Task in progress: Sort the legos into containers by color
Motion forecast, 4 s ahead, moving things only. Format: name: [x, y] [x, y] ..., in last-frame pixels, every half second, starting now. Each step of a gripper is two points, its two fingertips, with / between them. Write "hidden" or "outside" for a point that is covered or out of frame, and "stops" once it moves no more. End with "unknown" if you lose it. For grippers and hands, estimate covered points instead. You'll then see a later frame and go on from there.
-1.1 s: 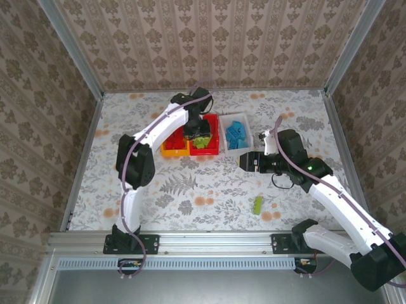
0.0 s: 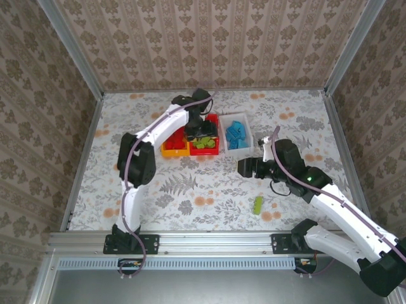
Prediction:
long lime green lego brick: [258, 205] [258, 205] [251, 193] [233, 167] [208, 136] stops
robot's left gripper: [198, 140]/[213, 138] [200, 159]/[215, 163] [195, 168]/[209, 174] [177, 149]/[194, 152] [172, 136]/[189, 135] [163, 139]/[181, 137] [123, 151]/[145, 139] [110, 163]/[133, 157] [120, 146]/[141, 144]
robot's right gripper: [238, 164]/[253, 163] [252, 196]/[268, 200] [253, 202]/[262, 205] [231, 160]/[235, 161] [203, 126]/[207, 126] [197, 129]/[211, 130] [249, 121]/[275, 124] [282, 151]/[306, 155] [278, 140]/[300, 142]

